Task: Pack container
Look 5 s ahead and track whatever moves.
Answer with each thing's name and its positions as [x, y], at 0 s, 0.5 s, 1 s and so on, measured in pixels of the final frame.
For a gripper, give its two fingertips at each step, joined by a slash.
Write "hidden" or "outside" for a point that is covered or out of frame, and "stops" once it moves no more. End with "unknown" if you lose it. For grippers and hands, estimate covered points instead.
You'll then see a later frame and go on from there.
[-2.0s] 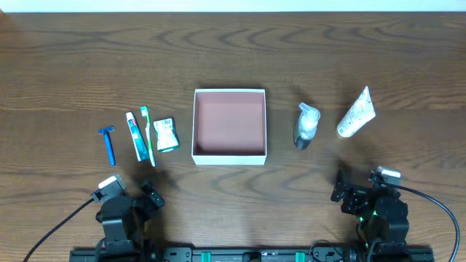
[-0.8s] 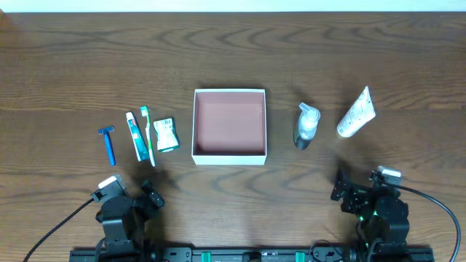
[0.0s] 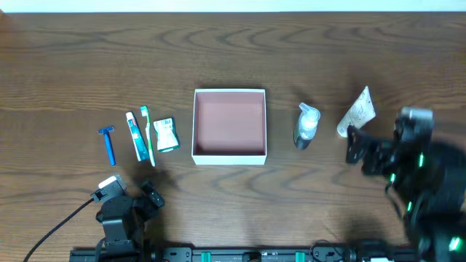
white lotion tube: [357, 114] [357, 114] [357, 114] [359, 113] [355, 70] [269, 77] [250, 93] [253, 99] [255, 99] [255, 98] [253, 92]
right gripper: [349, 129]/[355, 127] [352, 108]/[364, 111] [354, 99]/[373, 108] [359, 100]/[372, 106] [362, 62]/[367, 75] [275, 68]/[282, 79] [249, 83]/[259, 88] [249, 89]/[260, 92] [251, 90]/[262, 92] [250, 90]/[262, 91] [247, 86]/[261, 87]

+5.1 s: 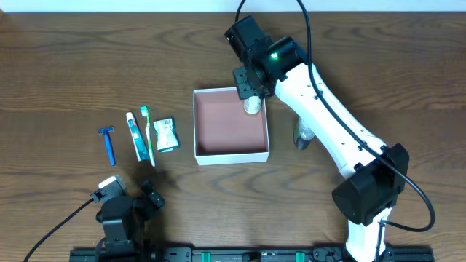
clear pump bottle with dark liquid: [307, 126] [307, 126] [307, 126] [307, 126] [307, 128] [299, 106] [252, 111] [250, 124] stops
right gripper: [246, 85]/[261, 86] [269, 97]/[288, 98] [292, 109]/[315, 110] [294, 123]/[320, 124] [299, 122]/[317, 124] [298, 98]/[310, 111] [250, 104]/[264, 115] [242, 119]/[258, 119] [238, 119]/[262, 119] [304, 107]/[325, 93] [369, 95]/[389, 67]

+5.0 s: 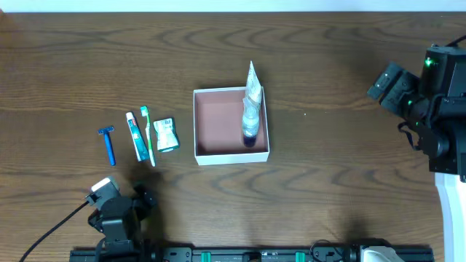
blue razor: [108, 145] [108, 145] [108, 145] [108, 145] [108, 145] [108, 145] [108, 145] [111, 145] [115, 144] [119, 144] [137, 133]
left gripper: [135, 186]/[141, 183] [133, 174]/[140, 169] [120, 133]/[130, 130] [114, 115]/[128, 113] [120, 122]/[136, 119] [103, 126]/[120, 122] [101, 135]/[116, 132] [107, 134]/[112, 133] [111, 134]/[116, 133] [114, 134]/[119, 132] [133, 124]/[138, 123]

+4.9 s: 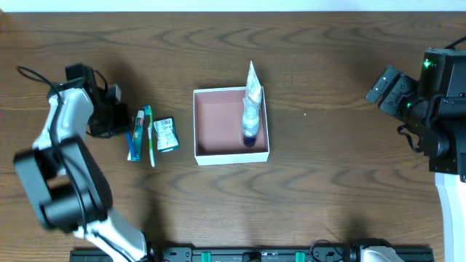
blue razor: [127, 138] [177, 117] [203, 125] [211, 132] stops
teal toothpaste tube: [137, 136] hidden [136, 136] [136, 136] [136, 136] [136, 136] [136, 136] [135, 137] [143, 118] [183, 104] [207, 120]
left gripper: [122, 128]/[127, 127] [173, 109]/[179, 109] [199, 117]/[204, 116] [204, 121]/[217, 121] [178, 112]/[194, 112] [139, 110]/[155, 110] [131, 123]/[147, 125] [130, 129]/[140, 129] [137, 111]/[148, 111] [178, 101]/[188, 101] [203, 116]/[212, 117]

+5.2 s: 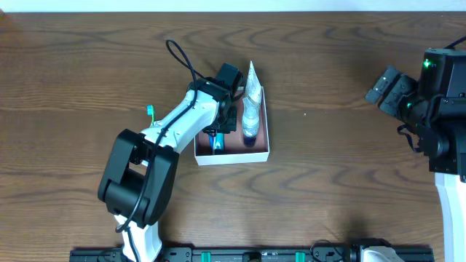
green and white toothbrush: [151, 135] [151, 135] [151, 135] [151, 135] [151, 135] [151, 135] [151, 135] [146, 126] [174, 109] [210, 116] [217, 125]
left gripper: [213, 122]/[222, 123] [180, 116]/[196, 116] [148, 112]/[164, 111] [141, 125]/[157, 125] [143, 129]/[157, 129] [146, 129]/[154, 129] [148, 128]/[153, 128] [143, 119]/[148, 118] [171, 104]/[176, 104] [208, 111]/[213, 111] [215, 120]/[221, 122]

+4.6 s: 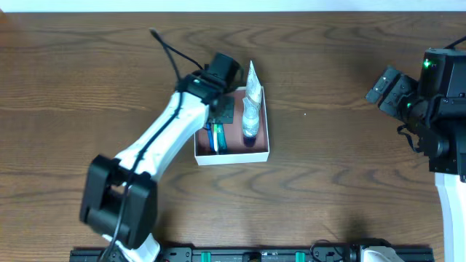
green and white toothbrush: [216, 121] [218, 127] [224, 132] [227, 135] stops
green and white soap packet: hidden hidden hidden [167, 135] [167, 135] [167, 135] [166, 126] [196, 112] [208, 118] [214, 119] [219, 116]
left gripper: [213, 115]/[218, 116] [216, 122]/[222, 123] [170, 113]/[184, 113] [148, 114]/[167, 114] [156, 127]/[178, 128] [157, 132]/[179, 132] [156, 124]/[176, 124] [185, 111]/[207, 111] [197, 117]/[219, 118] stops

